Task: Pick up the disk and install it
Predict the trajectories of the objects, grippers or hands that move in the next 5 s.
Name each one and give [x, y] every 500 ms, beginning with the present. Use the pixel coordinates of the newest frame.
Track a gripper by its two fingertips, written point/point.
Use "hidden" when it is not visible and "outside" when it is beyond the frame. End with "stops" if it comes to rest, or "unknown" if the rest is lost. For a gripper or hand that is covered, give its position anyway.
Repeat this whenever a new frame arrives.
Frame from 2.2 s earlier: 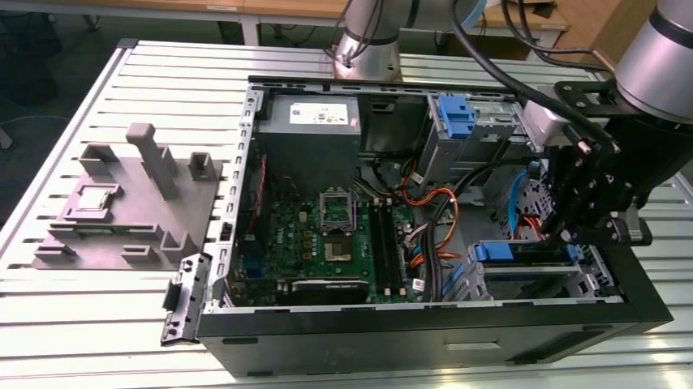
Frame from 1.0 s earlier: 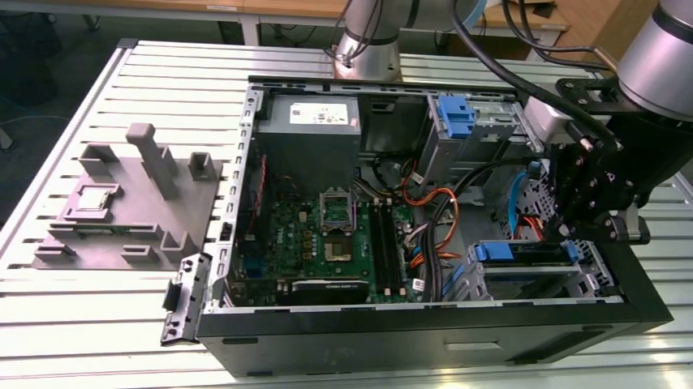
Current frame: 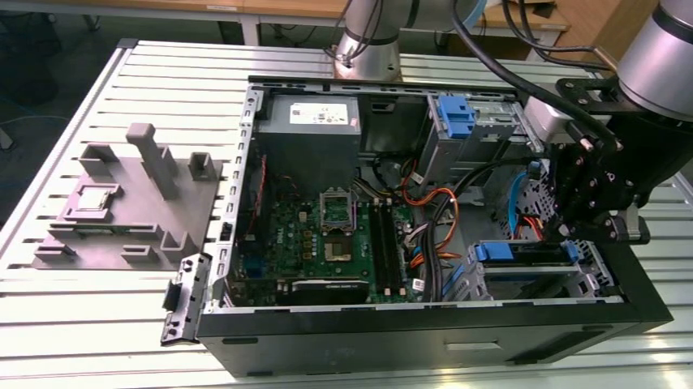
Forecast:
gripper: [554, 237]/[554, 237] [551, 237]/[551, 237] [552, 235]/[552, 235] [558, 228]/[558, 228] [560, 225]/[560, 225] [560, 225]/[560, 225] [560, 225]/[560, 225] [557, 225]/[557, 225] [553, 224]/[553, 225] [554, 219]/[554, 219] [554, 210]/[554, 210]

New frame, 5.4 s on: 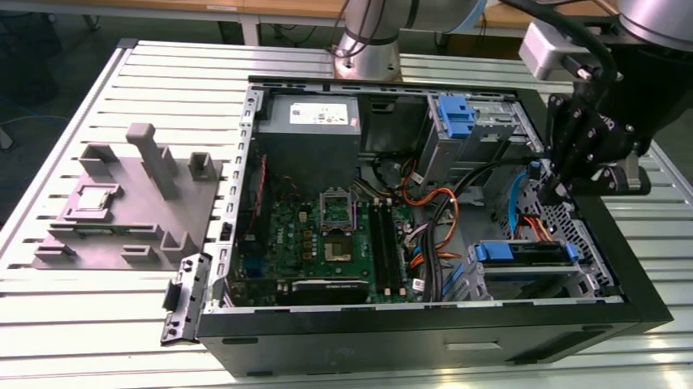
gripper: [550, 203]/[551, 203] [546, 192]/[546, 192] [543, 182]/[543, 183] [539, 174]/[540, 174] [536, 166]/[536, 166] [534, 160]/[534, 161] [535, 164]/[535, 165] [534, 164]/[534, 164] [534, 162]/[534, 162] [533, 159]/[534, 162] [529, 156]/[536, 168]

